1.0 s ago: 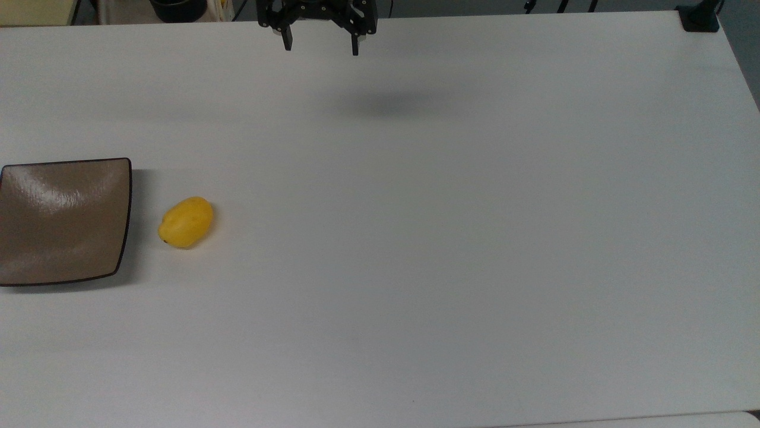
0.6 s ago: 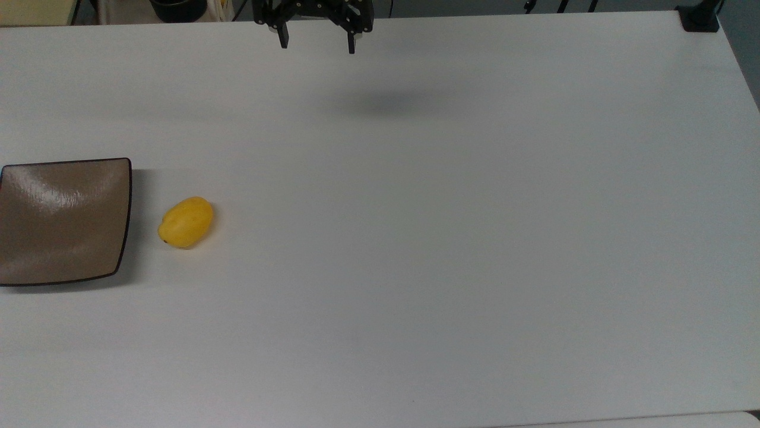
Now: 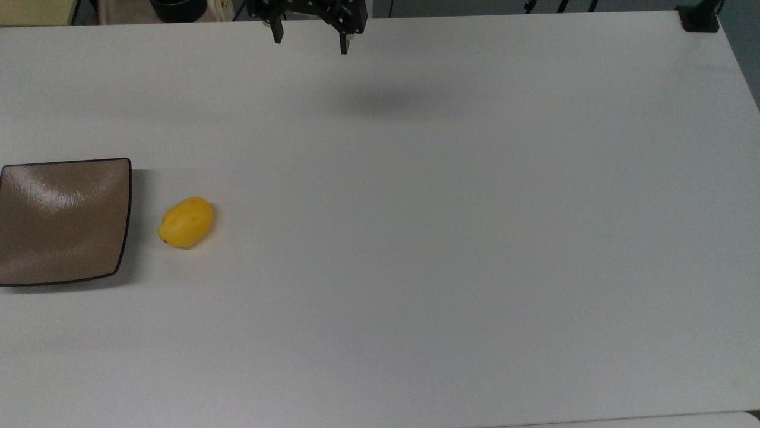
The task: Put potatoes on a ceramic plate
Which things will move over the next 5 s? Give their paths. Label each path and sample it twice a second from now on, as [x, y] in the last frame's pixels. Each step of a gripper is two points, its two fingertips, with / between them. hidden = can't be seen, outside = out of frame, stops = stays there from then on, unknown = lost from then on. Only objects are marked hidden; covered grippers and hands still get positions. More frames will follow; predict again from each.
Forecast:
yellow potato: [186, 222] [186, 222] [186, 222] [186, 222] [186, 222] [186, 222] [186, 222] [186, 222] [181, 221] [166, 201] [109, 186]
gripper: [281, 38]/[341, 49] [257, 49]/[309, 70] [216, 73]/[263, 98] [184, 114]/[227, 143] [177, 147]/[217, 178] [170, 164]/[209, 195] [166, 184]/[204, 215] [166, 203]/[203, 233] [167, 211]/[194, 233] [159, 193]/[187, 216] [102, 173]/[127, 200]

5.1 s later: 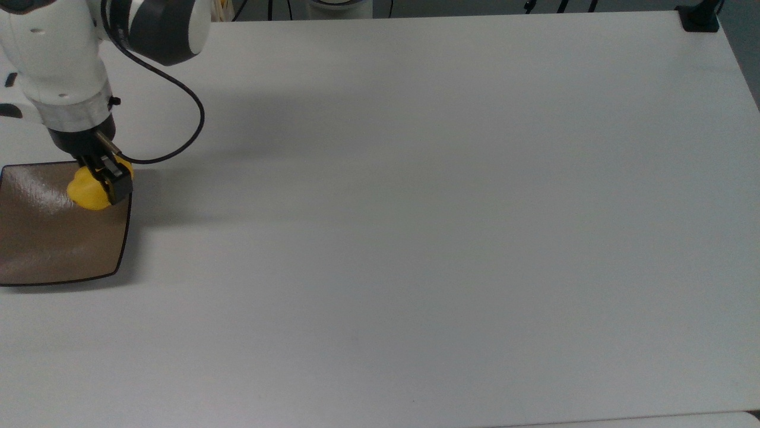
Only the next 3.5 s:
yellow potato: [99, 184] [72, 183] [58, 200] [46, 228] [59, 224] stops
gripper: [92, 171]/[118, 198] [60, 172]/[82, 200] [56, 169]/[83, 202] [56, 162]/[88, 201] [115, 111]/[163, 142] [217, 52]/[275, 68] [283, 19]/[342, 27] [283, 37]/[344, 44]

